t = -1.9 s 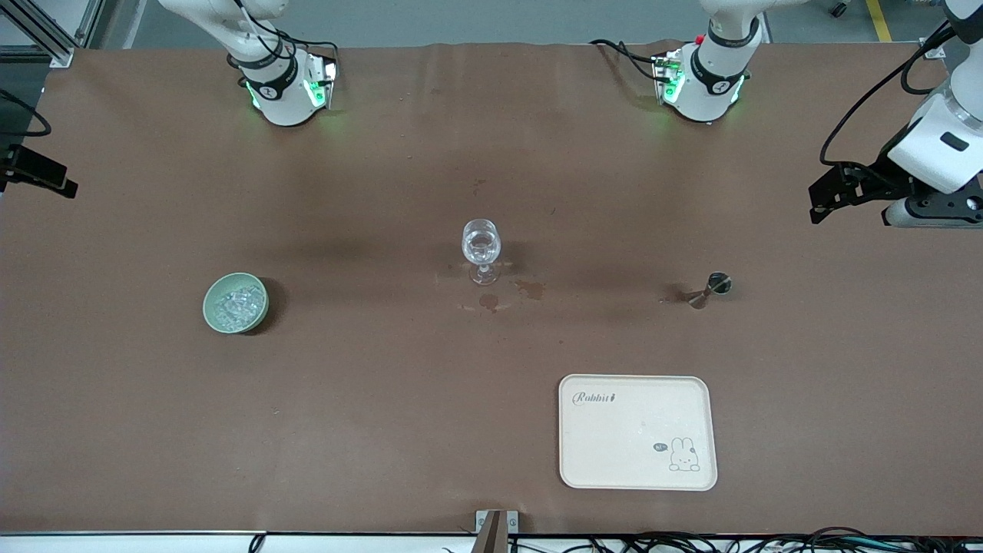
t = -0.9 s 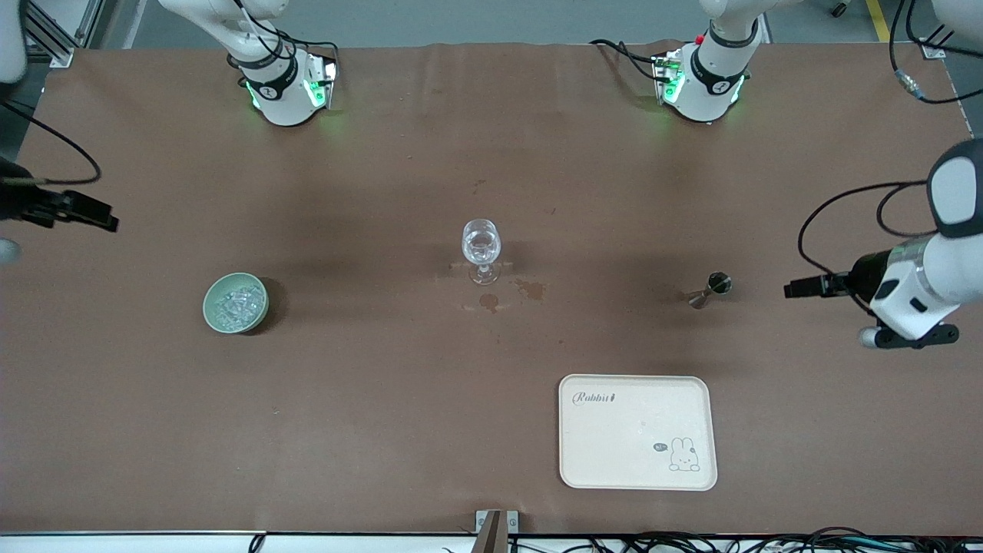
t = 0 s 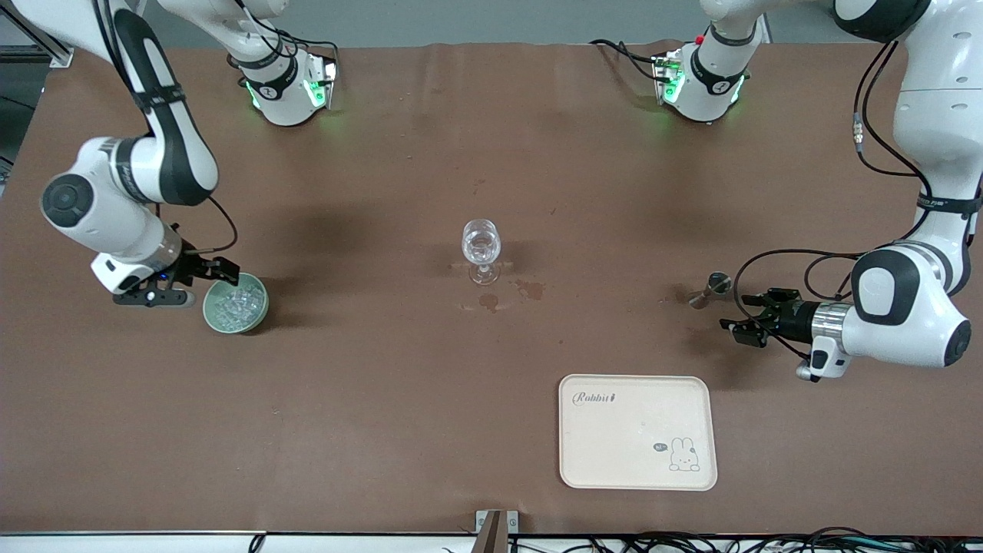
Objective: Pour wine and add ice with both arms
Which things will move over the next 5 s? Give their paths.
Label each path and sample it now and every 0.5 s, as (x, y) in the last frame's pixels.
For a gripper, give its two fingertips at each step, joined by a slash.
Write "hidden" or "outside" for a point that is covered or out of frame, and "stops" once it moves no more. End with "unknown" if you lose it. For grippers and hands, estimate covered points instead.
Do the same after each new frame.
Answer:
metal jigger: (710, 290) (710, 290) (710, 290) (710, 290) (710, 290) (699, 292) (688, 294) (661, 292) (602, 272) (542, 243) (510, 230)
clear ice cube: (240, 301) (240, 301) (240, 301) (240, 301) (240, 301) (240, 301) (240, 301) (239, 301) (204, 289) (111, 260) (42, 221)
robot's left gripper: (722, 323)/(743, 300) (704, 309)/(718, 292) (705, 302)/(716, 287) (703, 300)/(713, 287) (700, 298)/(708, 287) (701, 295)/(705, 288) (696, 297)/(701, 291) (652, 299)/(657, 291) (589, 279)/(594, 271) (546, 250)/(551, 240) (522, 239)/(526, 229)
robot's right gripper: (190, 281)/(232, 281) (210, 294)/(248, 293) (224, 295)/(248, 295) (227, 293)/(249, 292) (230, 293)/(247, 293) (230, 294)/(246, 293) (230, 296)/(246, 295) (232, 296)/(244, 296) (205, 291)/(218, 291) (98, 256)/(115, 256) (16, 207)/(36, 208)

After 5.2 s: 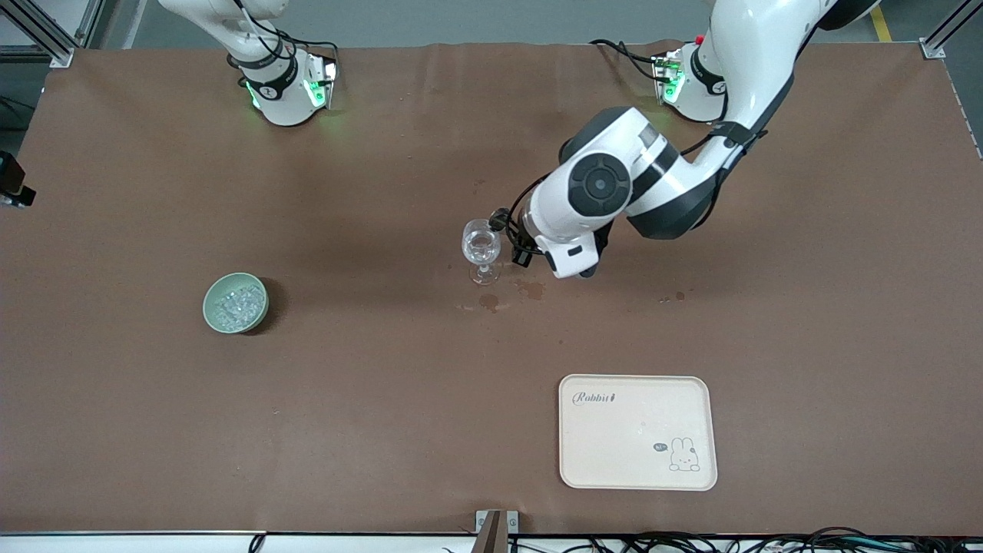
metal jigger: (502, 227) (495, 229) (500, 235) (505, 241) (503, 237) (547, 271) (611, 353) (632, 380) (639, 386) (646, 391) (648, 393)
clear ice cube: (23, 207) (34, 220) (38, 220) (42, 221) (44, 222) (105, 217) (267, 190) hidden hidden hidden hidden
robot's left gripper: (517, 240)/(521, 231) (507, 239)/(511, 229) (510, 245)/(514, 236) (506, 245)/(510, 236) (510, 243)/(514, 233) (555, 282)/(559, 271) (619, 371)/(620, 360) (645, 399)/(643, 388) (645, 401)/(644, 391) (660, 421)/(654, 382) (709, 392)/(728, 353)
robot's right gripper: (10, 198)/(31, 199) (22, 213)/(42, 214) (30, 214)/(49, 215) (30, 214)/(49, 215) (31, 214)/(50, 215) (92, 210)/(110, 212) (264, 174)/(282, 176) (399, 188)/(415, 191) (461, 208)/(475, 211) (473, 215)/(486, 219) (470, 222)/(483, 225)

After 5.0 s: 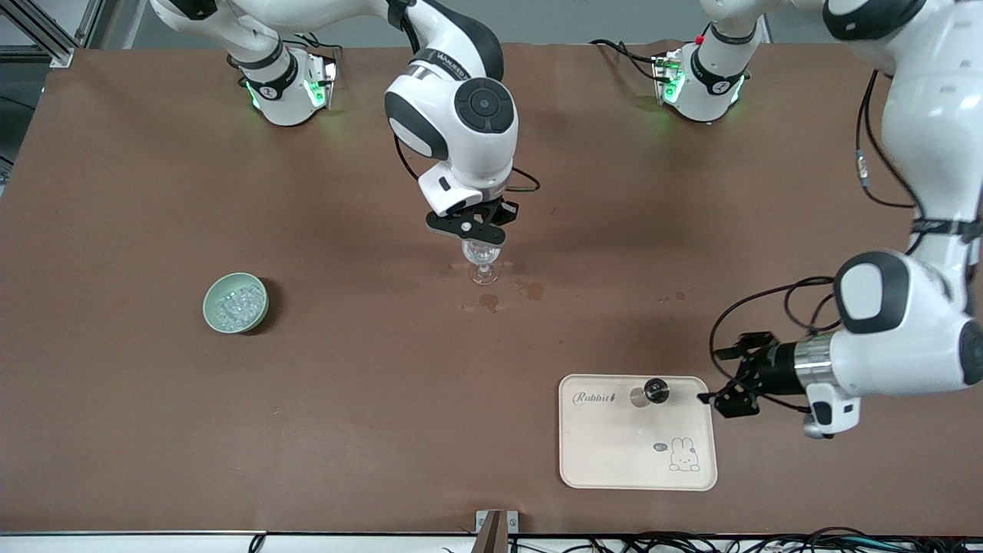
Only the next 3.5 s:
robot's left gripper: (703, 397)/(719, 357) (784, 328)/(835, 312) (803, 279)/(865, 271) (812, 216)/(876, 211) (807, 195)/(870, 190) (800, 192)/(865, 192) (800, 201)/(865, 201) (804, 203)/(869, 203)
robot's right gripper: (470, 221)/(483, 225) (469, 224)/(482, 227) (468, 224)/(482, 228) (456, 219)/(495, 230) (407, 235)/(457, 251) (180, 229)/(240, 252) (34, 216)/(105, 230) (15, 207)/(82, 220)

